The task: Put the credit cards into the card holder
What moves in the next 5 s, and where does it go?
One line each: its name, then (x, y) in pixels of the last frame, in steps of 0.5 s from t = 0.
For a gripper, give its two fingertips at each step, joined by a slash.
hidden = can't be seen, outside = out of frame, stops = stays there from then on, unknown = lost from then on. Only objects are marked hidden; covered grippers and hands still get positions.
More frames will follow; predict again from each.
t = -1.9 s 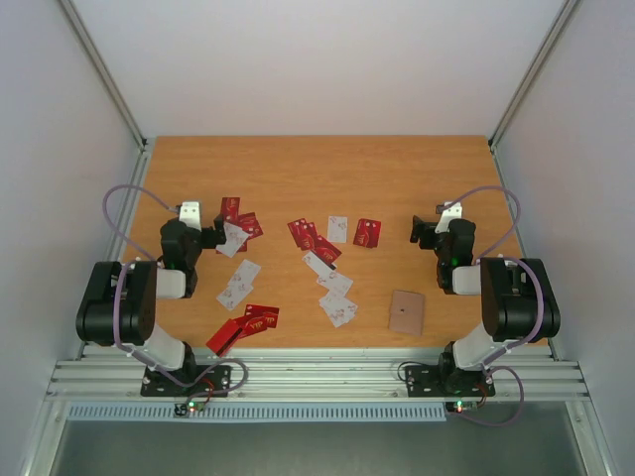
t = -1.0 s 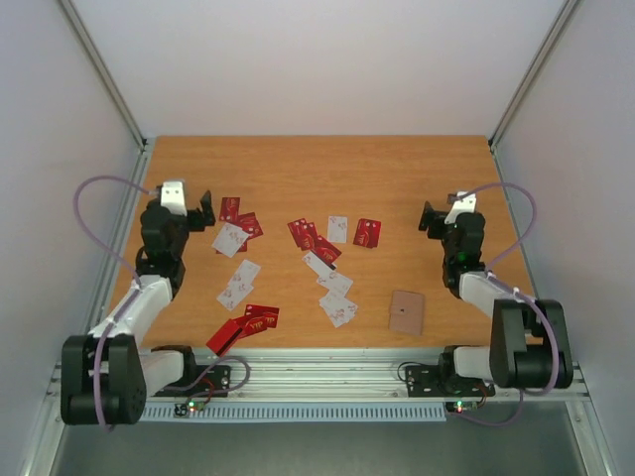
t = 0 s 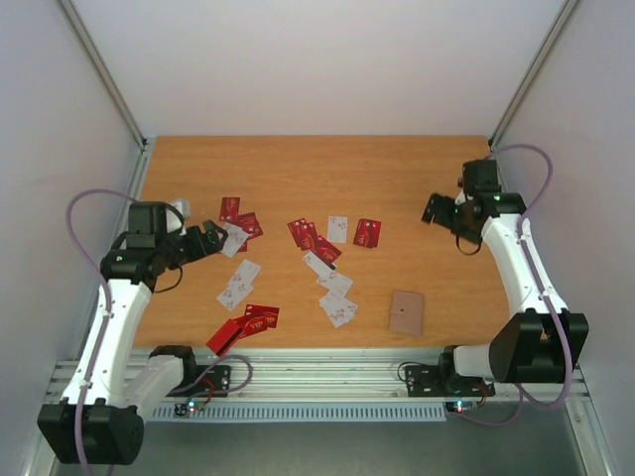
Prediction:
pink card holder: (407, 312) (407, 312) (407, 312) (407, 312) (394, 308) (382, 272) (352, 233) (329, 222) (315, 219) (316, 218) (330, 207)
robot's left gripper: (199, 245)/(228, 234) (247, 279)/(272, 274) (302, 275)/(325, 276) (335, 270)/(356, 272) (338, 270)/(357, 272) (332, 253)/(355, 254) (316, 221)/(340, 217) (313, 210)/(329, 210) (316, 217)/(320, 217) (318, 217)/(320, 217) (334, 204)/(334, 203)
robot's right gripper: (423, 221)/(459, 222) (410, 293)/(442, 303) (405, 315)/(432, 324) (407, 320)/(419, 325) (402, 321)/(404, 322) (391, 280)/(392, 280) (362, 238)/(362, 238) (335, 233)/(335, 233) (319, 232)/(327, 233) (331, 233)/(348, 226) (334, 218)/(336, 213)

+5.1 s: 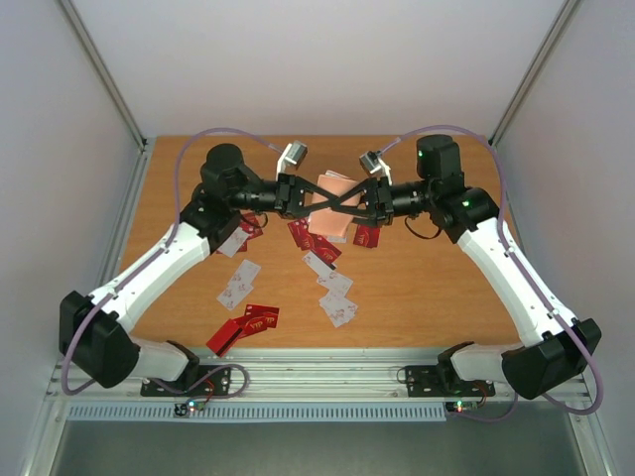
pink card holder: (332, 205) (337, 198) (339, 201) (342, 223) (347, 268) (349, 282) (349, 282) (349, 282) (350, 283) (353, 283) (353, 266)
robot's left gripper: (336, 204)/(335, 203) (341, 197)/(340, 196) (342, 195)/(341, 191) (321, 207)/(330, 203) (301, 211)/(319, 215) (309, 257)/(331, 260) (322, 266)/(342, 265) (330, 275)/(347, 274) (339, 274)/(351, 273) (350, 273)/(354, 272) (354, 265)/(357, 264)
robot's right gripper: (334, 214)/(335, 210) (335, 201)/(335, 200) (337, 198)/(336, 197) (339, 188)/(340, 187) (346, 195)/(347, 195) (364, 266)/(386, 266) (358, 274)/(375, 279) (359, 285)/(372, 290) (357, 286)/(366, 290) (357, 287)/(364, 290) (358, 278)/(372, 283)

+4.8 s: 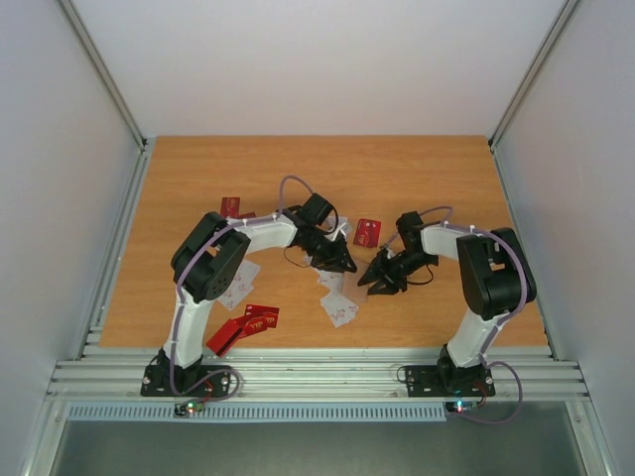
pink card holder: (355, 283) (349, 228) (351, 200) (341, 186) (336, 186) (339, 193) (338, 189) (337, 188) (343, 182) (359, 189) (362, 204)
robot's left gripper: (354, 271)/(357, 271) (342, 213)/(343, 212) (344, 189)/(345, 187) (333, 179)/(334, 179) (324, 186)/(325, 189) (330, 196)/(330, 201) (329, 191)/(330, 196) (328, 183)/(330, 203) (300, 165)/(315, 214) (282, 158)/(307, 179) (312, 198)/(332, 211)
robot's right gripper: (358, 286)/(366, 290) (362, 237)/(375, 238) (362, 193)/(362, 192) (364, 172)/(371, 181) (368, 179)/(378, 206) (338, 188)/(347, 214) (336, 186)/(339, 198) (335, 186)/(336, 189) (341, 174)/(341, 177) (361, 172)/(363, 173) (356, 187)/(358, 187)

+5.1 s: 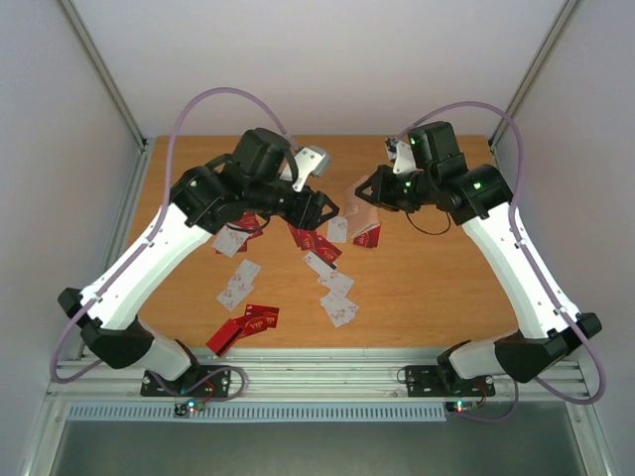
pink card holder: (361, 208) (360, 210) (360, 212) (359, 214) (354, 215) (357, 213) (351, 204) (344, 194) (338, 185) (335, 181) (333, 180)
robot's left gripper: (320, 200)/(338, 213) (339, 214)/(354, 226) (341, 212)/(360, 227) (349, 212)/(353, 215) (332, 200)/(332, 200) (284, 201)/(313, 209) (298, 197)/(321, 193) (313, 200)/(324, 195) (311, 196)/(318, 192) (310, 192)/(315, 189) (318, 185)/(321, 182)
robot's right gripper: (356, 194)/(359, 193) (356, 203)/(358, 202) (355, 204)/(357, 204) (352, 198)/(354, 198) (347, 198)/(349, 198) (352, 199)/(354, 199) (348, 190)/(350, 189) (341, 179)/(342, 179) (336, 172)/(337, 173) (332, 165)/(333, 166) (331, 160)/(331, 161)

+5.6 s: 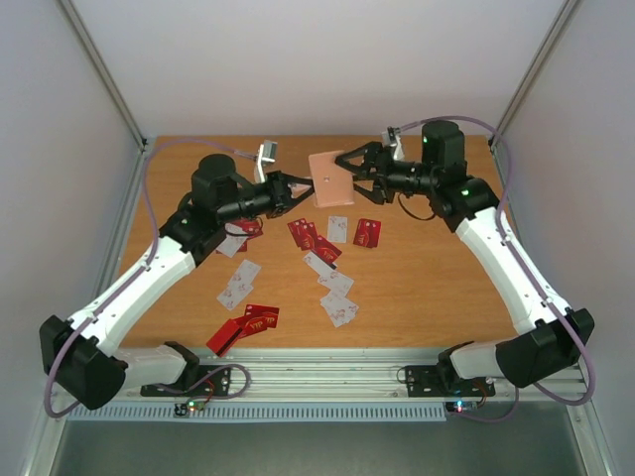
pink card holder: (330, 178) (292, 235) (296, 256) (300, 266) (297, 268) stops
robot's left gripper: (316, 185)/(317, 185) (276, 241)/(276, 241) (279, 250)/(279, 250) (278, 262)/(279, 262) (274, 267)/(276, 266) (252, 277)/(268, 275) (234, 280)/(266, 275) (205, 314)/(236, 301) (208, 340)/(229, 317) (205, 352)/(226, 329) (211, 361)/(234, 338)
robot's right gripper: (335, 168)/(347, 174) (359, 222)/(384, 219) (330, 238)/(351, 236) (321, 254)/(333, 255) (309, 265)/(319, 267) (301, 264)/(310, 265) (304, 264)/(316, 265) (294, 277)/(304, 271) (257, 307)/(263, 302) (249, 300)/(254, 296) (246, 299)/(251, 295)

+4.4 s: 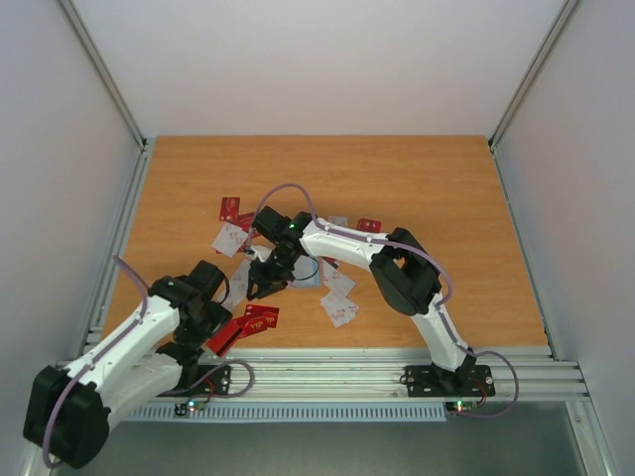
red card with black stripe: (224, 337) (224, 337) (226, 335) (230, 323) (234, 322) (239, 323) (244, 324) (250, 322) stops
red VIP card: (262, 316) (262, 316) (262, 316) (262, 316) (264, 319) (267, 323) (270, 327) (274, 327) stops
red VIP card: (249, 325) (249, 325) (249, 325) (249, 325) (249, 327) (250, 330) (250, 333) (256, 339) stops
robot's left gripper: (205, 351)/(226, 327) (210, 360)/(233, 337) (225, 355)/(244, 337) (231, 327)/(255, 311) (206, 323)/(232, 309) (219, 327)/(243, 311) (238, 336)/(252, 325) (257, 336)/(262, 332) (257, 317)/(268, 312) (228, 310)/(241, 306) (235, 320)/(247, 316)
robot's right gripper: (250, 301)/(255, 297) (246, 298)/(251, 295) (249, 297)/(254, 294) (272, 277)/(278, 274) (293, 285)/(299, 282) (318, 289)/(325, 286) (326, 296)/(333, 293) (326, 295)/(333, 292) (327, 297)/(334, 295) (302, 313)/(312, 311) (275, 345)/(293, 343)

